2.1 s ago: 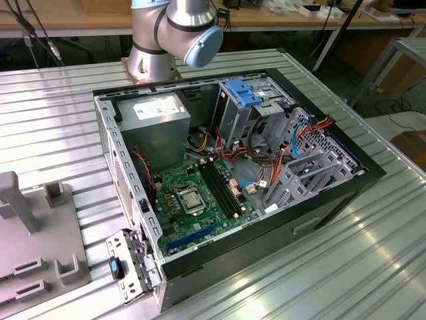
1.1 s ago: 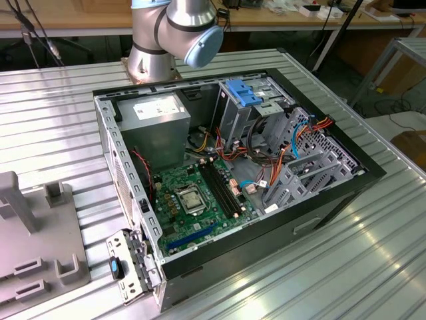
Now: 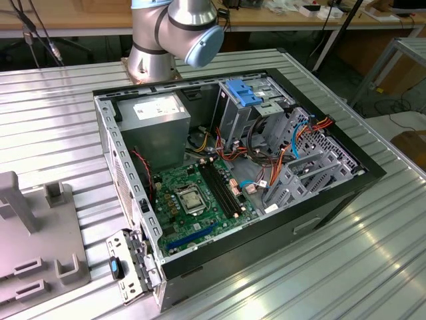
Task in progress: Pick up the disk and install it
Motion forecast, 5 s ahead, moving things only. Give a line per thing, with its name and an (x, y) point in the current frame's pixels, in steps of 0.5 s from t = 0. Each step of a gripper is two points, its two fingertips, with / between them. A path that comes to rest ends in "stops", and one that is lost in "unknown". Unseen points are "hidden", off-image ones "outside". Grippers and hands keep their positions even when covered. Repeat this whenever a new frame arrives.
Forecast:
hard disk in blue caddy: hidden (0, 81) (0, 80) (0, 77) (3, 73) (6, 70) (8, 66) (12, 63) (16, 61) (21, 58) (25, 57)

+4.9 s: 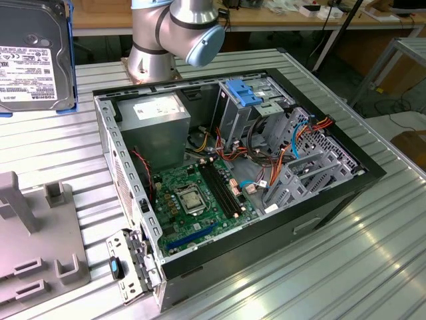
hard disk in blue caddy: (25, 57) (26, 56) (31, 55) (37, 55) (41, 54) (45, 54) (49, 53) (53, 52) (60, 51) (67, 51) (75, 50)
gripper: outside outside outside (1, 9)/(0, 21) (6, 9)/(6, 21) (11, 9)/(11, 20) (15, 9)/(16, 20) (21, 9)/(22, 20) (30, 8)/(31, 19) (38, 8)/(40, 19) (47, 8)/(49, 19)

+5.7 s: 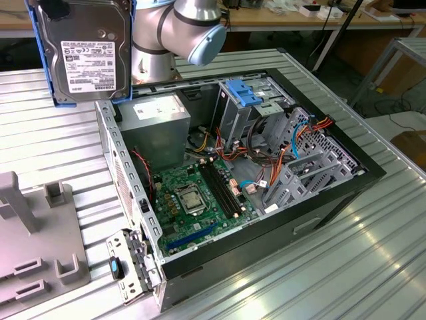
hard disk in blue caddy: (85, 49) (93, 49) (101, 49) (111, 48) (118, 50) (128, 53) (140, 55) (149, 56) (156, 56) (158, 57) (160, 58)
gripper: (61, 8)/(64, 18) (70, 8)/(73, 18) (78, 8)/(81, 18) (90, 8)/(94, 18) (97, 9)/(101, 19) (105, 15)/(109, 25) (124, 17)/(129, 27) (135, 17)/(140, 27) (139, 20)/(145, 30) (142, 21)/(148, 31) (143, 22)/(149, 31)

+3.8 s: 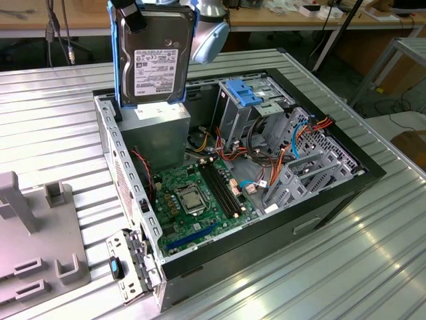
hard disk in blue caddy: (155, 56) (157, 57) (159, 58) (161, 58) (163, 59) (166, 64) (177, 69) (192, 75) (204, 88) (219, 99) (227, 105)
gripper: (138, 19)/(143, 29) (141, 21)/(147, 31) (143, 21)/(149, 31) (144, 22)/(150, 32) (145, 23)/(151, 32) (148, 26)/(154, 36) (159, 40)/(166, 51) (176, 39)/(183, 50) (187, 49)/(195, 61) (203, 64)/(213, 77) (211, 66)/(220, 78)

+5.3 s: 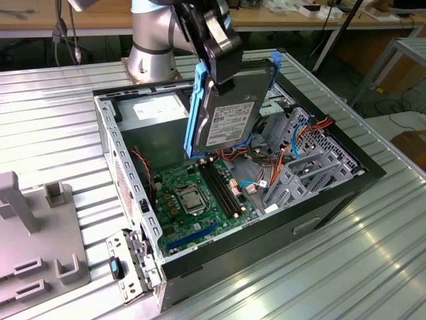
hard disk in blue caddy: (232, 109) (241, 115) (247, 118) (251, 118) (251, 119) (253, 119) (255, 118) (257, 118) (259, 117) (270, 116) (285, 115)
gripper: (217, 73)/(227, 85) (229, 86)/(239, 99) (239, 86)/(250, 99) (239, 86)/(250, 99) (240, 87)/(250, 100) (240, 87)/(251, 100) (240, 87)/(251, 100) (240, 87)/(251, 100) (246, 85)/(257, 98) (259, 85)/(271, 98) (280, 83)/(291, 95)

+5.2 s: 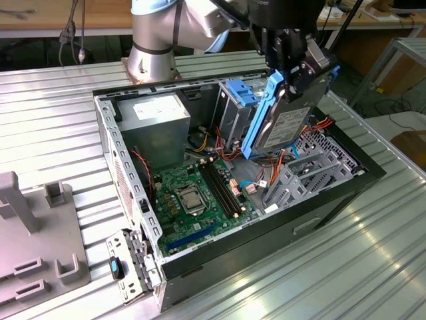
hard disk in blue caddy: (290, 115) (300, 111) (308, 111) (316, 113) (325, 114) (333, 119) (338, 125) (340, 129) (340, 131) stops
gripper: (285, 82)/(297, 94) (296, 80)/(308, 92) (303, 76)/(316, 87) (311, 80)/(323, 92) (323, 82)/(336, 94) (330, 83)/(343, 95) (337, 92)/(351, 104) (340, 95)/(353, 107) (339, 98)/(352, 110) (338, 100)/(352, 112) (338, 102)/(352, 114)

